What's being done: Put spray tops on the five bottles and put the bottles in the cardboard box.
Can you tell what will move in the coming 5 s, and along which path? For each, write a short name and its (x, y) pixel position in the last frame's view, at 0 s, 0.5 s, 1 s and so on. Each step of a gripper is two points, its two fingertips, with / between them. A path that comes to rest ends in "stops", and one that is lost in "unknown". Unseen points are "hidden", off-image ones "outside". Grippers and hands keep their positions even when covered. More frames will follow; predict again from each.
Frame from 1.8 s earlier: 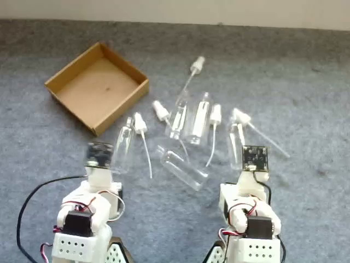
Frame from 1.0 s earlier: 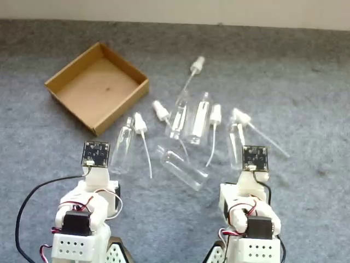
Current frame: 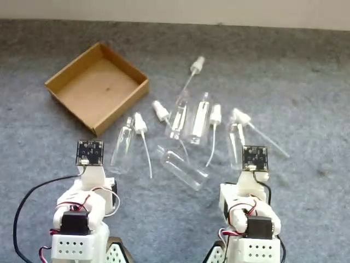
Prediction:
clear plastic bottle: (123, 146) (123, 146) (123, 146) (123, 146) (123, 146) (123, 146) (123, 146) (123, 146) (122, 146) (120, 141) (116, 142)
left gripper: (95, 171)/(101, 172) (91, 156)/(96, 158) (85, 141)/(95, 145) (93, 142)/(108, 146) (102, 143)/(122, 148) (110, 144)/(135, 150) (112, 145)/(137, 151) (113, 146)/(138, 153) (113, 146)/(137, 153) (112, 140)/(136, 148) (107, 141)/(133, 151)

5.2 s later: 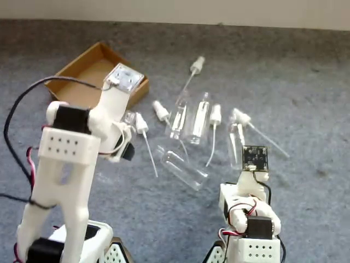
clear plastic bottle: (114, 144) (113, 153) (118, 148) (120, 145) (134, 141) (130, 144) (132, 146) (132, 147) stops
left gripper: (104, 144)/(131, 156) (103, 145)/(130, 161) (108, 134)/(138, 147) (108, 132)/(140, 142) (122, 134)/(154, 146) (117, 140)/(150, 149) (119, 143)/(150, 154) (120, 143)/(151, 155) stops
right gripper: (236, 181)/(241, 181) (236, 181)/(241, 181) (238, 169)/(243, 169) (254, 167)/(259, 166) (255, 161)/(260, 161) (245, 142)/(253, 140) (235, 122)/(249, 118) (239, 117)/(254, 111) (243, 112)/(260, 104) (240, 117)/(256, 107) (237, 125)/(251, 114)

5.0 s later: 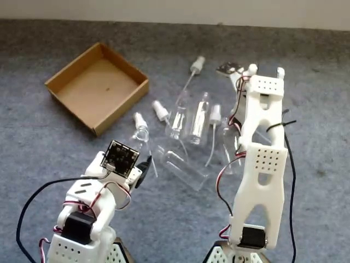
clear plastic bottle: (133, 148) (134, 147) (142, 148) (152, 150) (161, 152) (174, 161) (186, 170) (195, 177) (194, 177) stops
white spray top with tube: (253, 127) (253, 127) (257, 106) (262, 80) (268, 54) (266, 72) (264, 90) (261, 106) (251, 113) (241, 119) (240, 121)
left gripper: (121, 145)/(152, 155) (122, 142)/(152, 153) (130, 143)/(160, 154) (139, 144)/(169, 157) (149, 145)/(178, 159) (161, 151)/(191, 169) (174, 157)/(204, 179) (183, 162)/(213, 187) (182, 162)/(211, 186) (181, 162)/(209, 186) (180, 162)/(208, 186)
right gripper: (237, 125)/(251, 114) (237, 124)/(248, 114) (245, 101)/(256, 94) (254, 72)/(267, 68) (262, 43)/(277, 42) (259, 60)/(277, 63) (255, 77)/(277, 83) (251, 92)/(275, 101) (242, 100)/(265, 106) (232, 107)/(255, 111) (231, 110)/(254, 114)

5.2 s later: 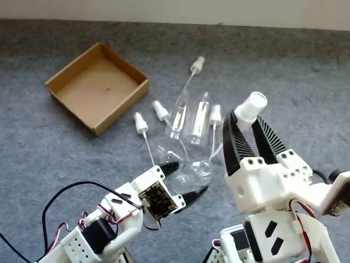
clear plastic bottle: (191, 175) (191, 175) (191, 175) (191, 175) (191, 175) (191, 175) (187, 172) (182, 169) (179, 167) (169, 159) (156, 150)
white spray top with tube: (242, 121) (255, 124) (236, 130) (220, 135) (220, 136) (219, 137) (210, 142) (199, 147) (200, 156) (186, 147) (171, 135)
left gripper: (180, 162)/(208, 186) (180, 162)/(208, 186) (180, 162)/(208, 186) (180, 162)/(208, 186) (180, 162)/(208, 186) (180, 162)/(208, 186) (177, 160)/(204, 185) (173, 156)/(199, 184) (172, 155)/(197, 181) (161, 148)/(189, 168) (147, 139)/(178, 152)
right gripper: (232, 110)/(255, 114) (244, 115)/(269, 122) (224, 122)/(249, 125) (208, 128)/(234, 128) (208, 130)/(234, 128) (208, 131)/(235, 127) (201, 137)/(225, 132) (192, 144)/(212, 138) (195, 148)/(219, 139) (209, 141)/(225, 135) (225, 131)/(232, 130)

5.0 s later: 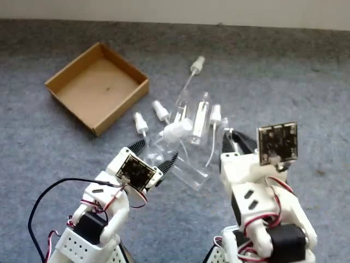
clear plastic bottle: (156, 150) (151, 144) (139, 129) (143, 111) (157, 111) (171, 112) (183, 113) (192, 115) (168, 102) (127, 79) (100, 58)
white spray top with tube: (171, 135) (165, 129) (149, 113) (150, 94) (160, 92) (170, 90) (175, 95) (173, 108) (149, 97) (112, 74) (89, 51)
left gripper: (147, 139)/(178, 152) (140, 134)/(174, 145) (122, 122)/(162, 128) (126, 102)/(166, 111) (143, 106)/(181, 111) (160, 110)/(196, 112) (169, 113)/(205, 114) (170, 118)/(207, 117) (147, 104)/(184, 101) (112, 80)/(146, 77) (89, 60)/(120, 56)
right gripper: (225, 131)/(232, 130) (207, 139)/(212, 138) (191, 141)/(195, 140) (178, 142)/(182, 141) (179, 142)/(184, 141) (180, 142)/(185, 140) (186, 140)/(191, 139) (193, 134)/(198, 132) (193, 130)/(198, 129) stops

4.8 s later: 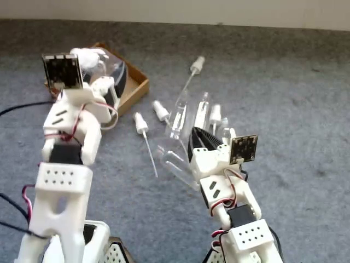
clear plastic bottle: (103, 65) (97, 48) (92, 45) (93, 48) (95, 49) (95, 49) (96, 49) (97, 50) stops
white spray top with tube: (90, 60) (87, 37) (85, 33) (89, 35) (94, 37) (94, 37) (96, 37) (98, 37) (100, 38) (96, 36) (97, 37)
left gripper: (91, 66)/(124, 62) (87, 51)/(116, 48) (83, 49)/(109, 46) (85, 51)/(110, 49) (87, 52)/(111, 51) (87, 52)/(111, 51) (88, 52)/(112, 52) (88, 53)/(114, 55) (88, 55)/(117, 59) (85, 57)/(118, 62) (83, 60)/(115, 66)

